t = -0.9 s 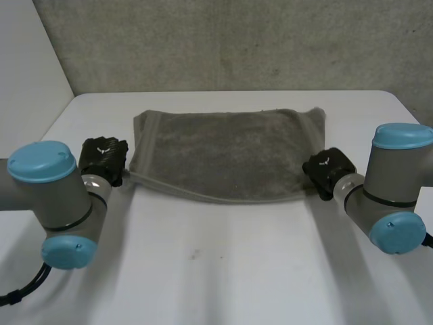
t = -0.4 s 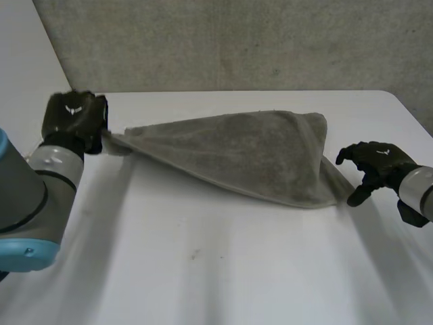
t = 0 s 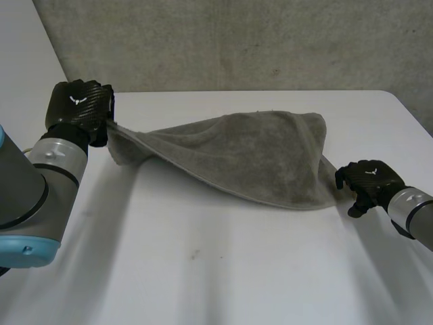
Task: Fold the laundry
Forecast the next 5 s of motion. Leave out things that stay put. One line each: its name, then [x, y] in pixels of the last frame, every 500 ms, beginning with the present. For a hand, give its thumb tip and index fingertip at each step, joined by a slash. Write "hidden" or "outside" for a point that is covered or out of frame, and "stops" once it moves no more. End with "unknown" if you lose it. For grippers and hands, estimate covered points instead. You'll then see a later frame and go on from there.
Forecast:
gray towel: [240, 158] [240, 158] [239, 158] [233, 154] [247, 187] [255, 204] [255, 198] [254, 192] [256, 191] [260, 195] [260, 197]
left robot hand: [106, 131]/[111, 120] [105, 136]/[109, 125] [106, 139]/[110, 128] [106, 142]/[110, 131] [99, 187]/[106, 175] [100, 211]/[108, 191] [113, 203]/[121, 164] [126, 196]/[133, 138] [129, 193]/[136, 127] stops
right robot hand: [351, 215]/[340, 188] [343, 207]/[334, 186] [338, 202]/[332, 183] [336, 176]/[330, 167] [382, 206]/[369, 194] [407, 225]/[390, 209] [400, 228]/[383, 203] [392, 232]/[376, 198] [357, 213]/[340, 182] [303, 179]/[285, 158] [255, 163]/[233, 141]

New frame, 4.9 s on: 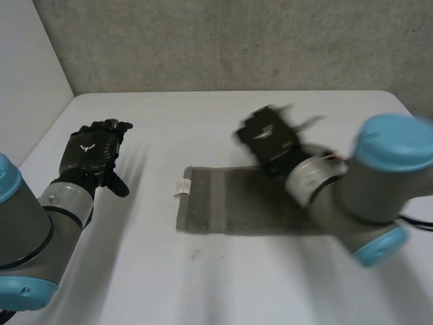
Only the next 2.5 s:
gray towel: [262, 197] [252, 198] [254, 199] [236, 199] [223, 198] [223, 198]
left robot hand: [126, 194]/[132, 126] [133, 202]/[140, 136] [141, 210]/[151, 144] [161, 193]/[172, 122] [181, 189]/[192, 118] [197, 228]/[202, 169]
right robot hand: [260, 152]/[241, 139] [233, 204]/[203, 148] [332, 229]/[321, 213] [278, 204]/[263, 162] [237, 191]/[221, 132] [246, 221]/[235, 171]

